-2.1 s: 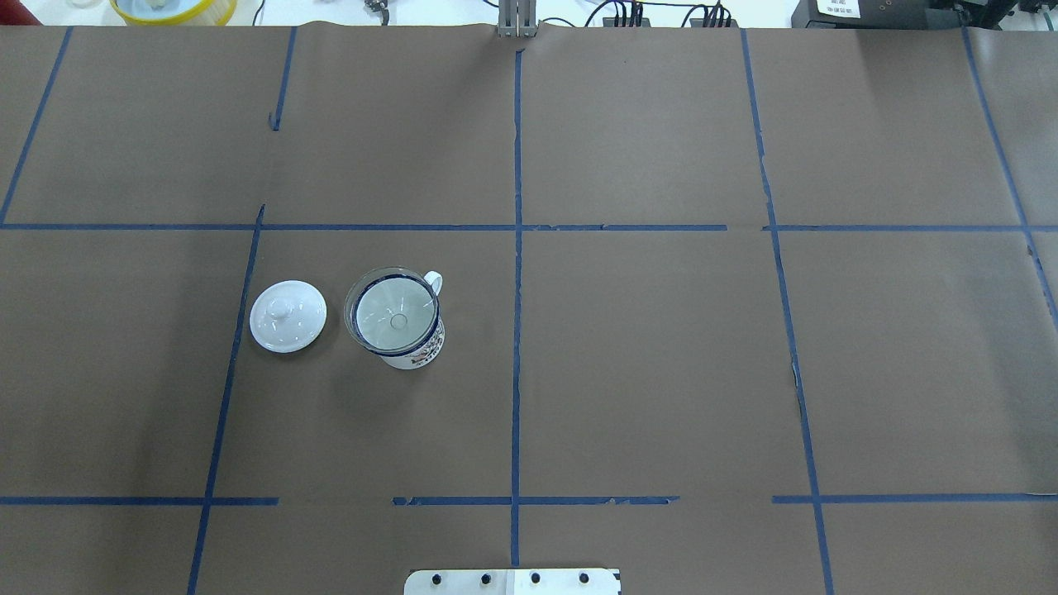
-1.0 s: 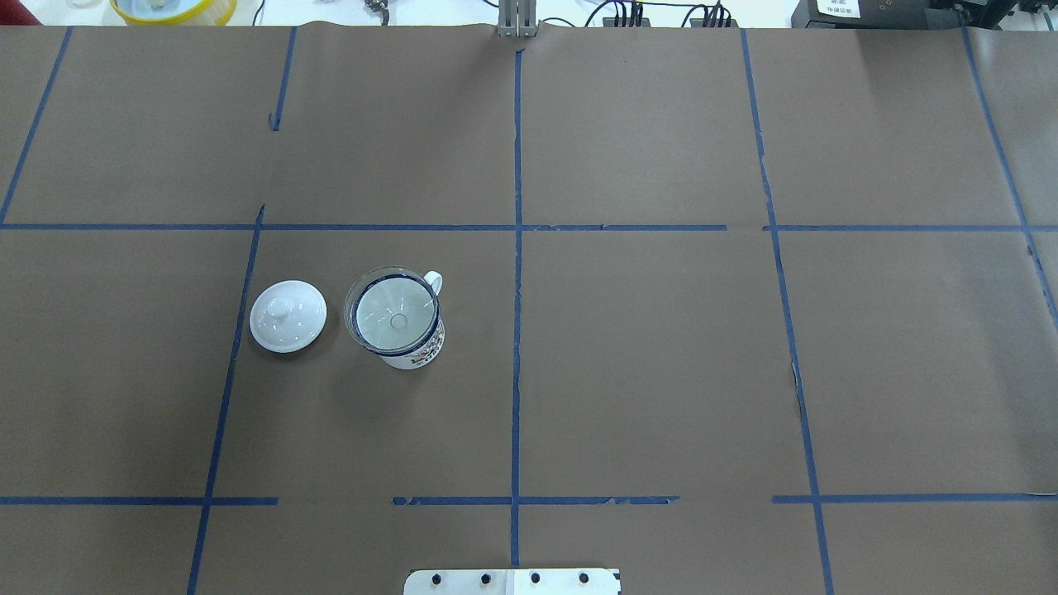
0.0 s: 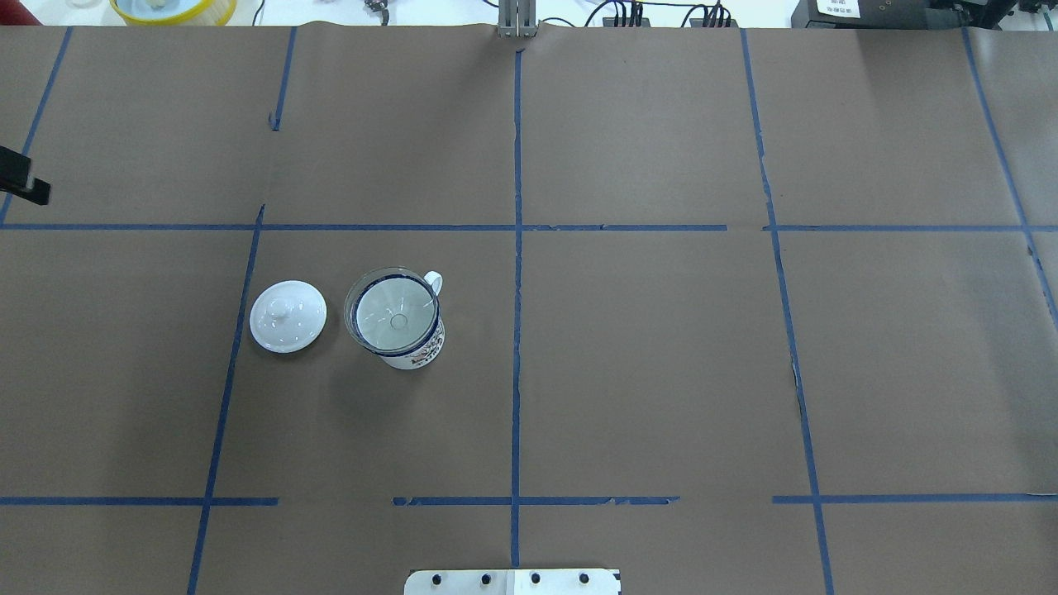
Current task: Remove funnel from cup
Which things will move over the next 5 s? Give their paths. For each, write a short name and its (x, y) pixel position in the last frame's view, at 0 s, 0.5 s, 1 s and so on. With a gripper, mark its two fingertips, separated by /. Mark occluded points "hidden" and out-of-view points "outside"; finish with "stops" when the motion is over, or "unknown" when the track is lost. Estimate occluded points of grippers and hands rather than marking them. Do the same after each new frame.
clear glass funnel: (393, 312) (393, 312) (393, 312) (393, 312) (393, 312) (393, 312) (394, 313) (395, 314) (387, 294) (372, 260) (357, 221)
robot's left gripper: outside/(48, 197) (165, 233)/(243, 238) (282, 281)/(355, 283) (317, 309)/(383, 311) (331, 316)/(372, 318) (347, 316)/(364, 317) (352, 316)/(360, 316) (353, 313)/(356, 313) (349, 299)/(353, 299) (347, 291)/(351, 291) (307, 226)/(311, 226)

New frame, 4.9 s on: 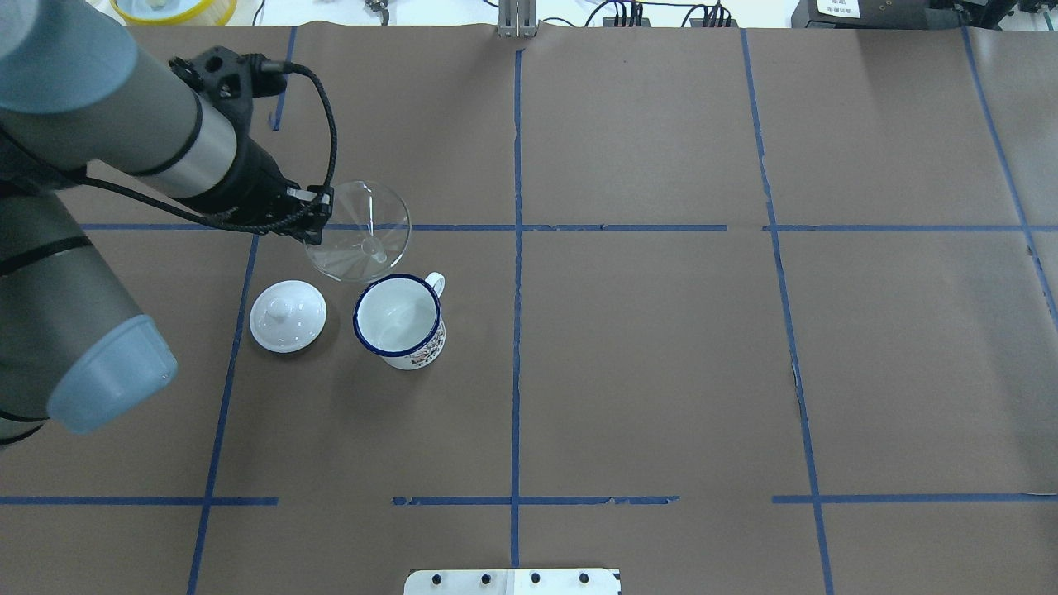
clear glass funnel: (359, 231) (348, 162) (355, 99) (342, 86) (332, 88) (325, 120) (321, 136) (320, 142) (318, 145) stops
robot's left gripper: (314, 238)/(318, 238) (307, 162)/(311, 162) (315, 97)/(318, 97) (298, 57)/(302, 57) (298, 87)/(301, 88) (291, 114)/(294, 115) (286, 128)/(289, 129) (285, 134)/(288, 135) (286, 137)/(289, 137) (268, 136)/(304, 142) (262, 127)/(321, 139)

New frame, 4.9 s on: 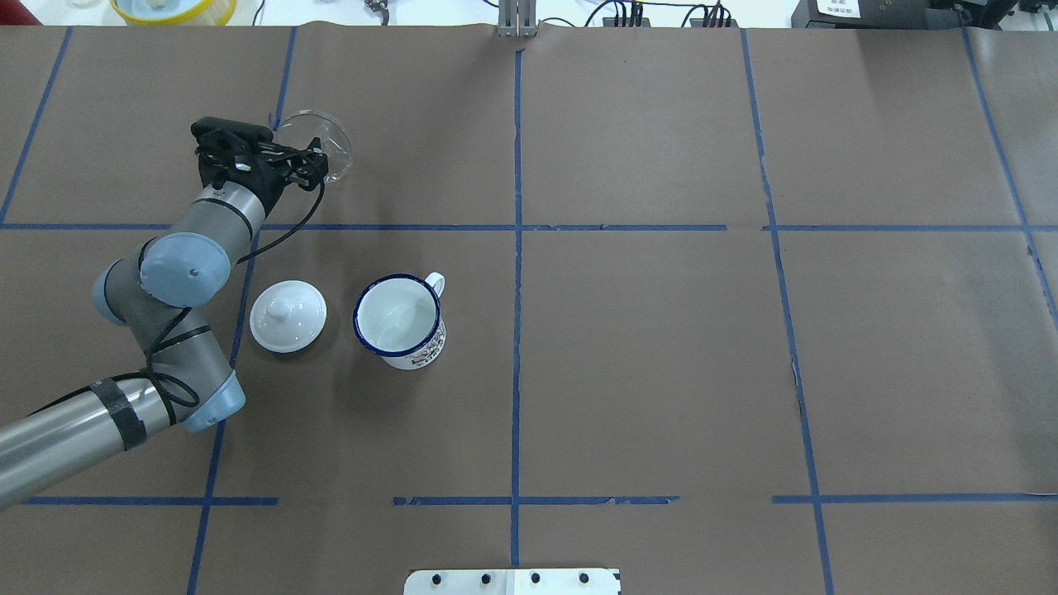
robot's left gripper: (261, 131)/(317, 141) (254, 110)/(313, 131) (220, 132)/(280, 154) (217, 201)/(278, 214) (239, 245)/(301, 251) (248, 273)/(307, 277) (251, 284)/(306, 286) (254, 303)/(302, 304) (256, 308)/(297, 309) stops

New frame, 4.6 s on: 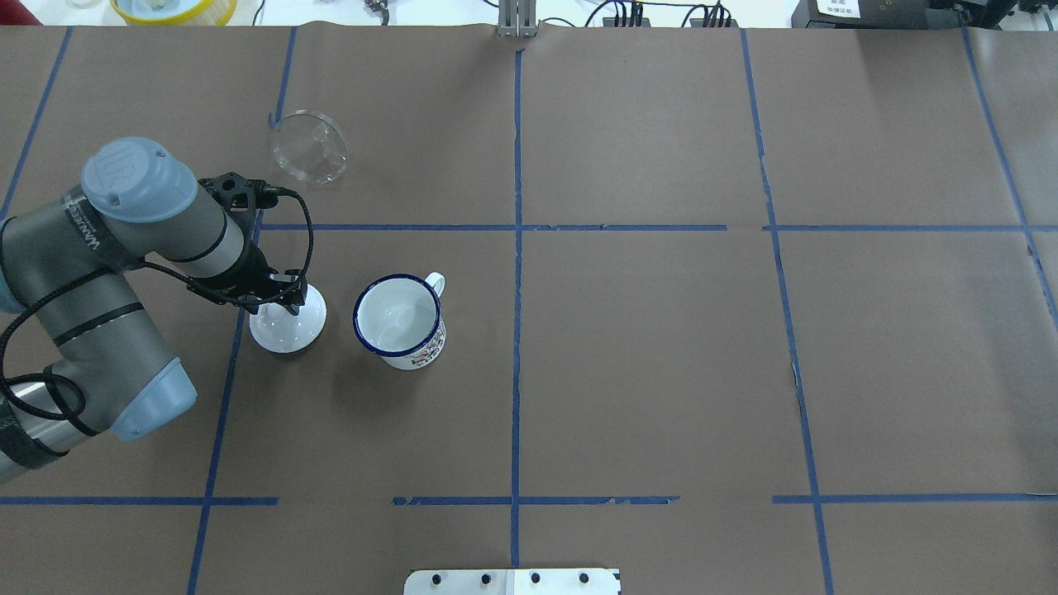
white round lid with knob: (288, 316) (288, 315) (289, 314) (290, 306) (292, 294) (350, 324) (391, 318) stops
robot's left gripper: (259, 309)/(296, 310) (264, 309)/(295, 310) (271, 309)/(294, 310) (267, 304)/(292, 305) (263, 279)/(291, 279) (330, 314)/(360, 312) (379, 309)/(406, 306) stops

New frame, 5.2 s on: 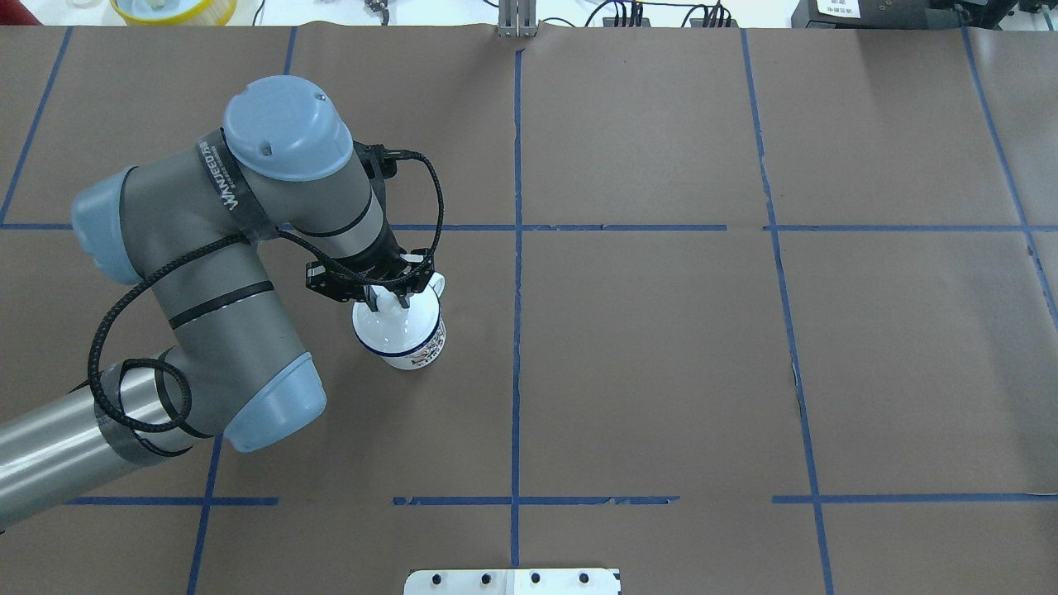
robot's left gripper: (378, 305)/(404, 302) (379, 305)/(406, 302) (361, 304)/(422, 298) (356, 301)/(426, 294) (327, 264)/(402, 254) (228, 184)/(306, 186) (57, 105)/(132, 131) outside/(9, 125) outside outside outside

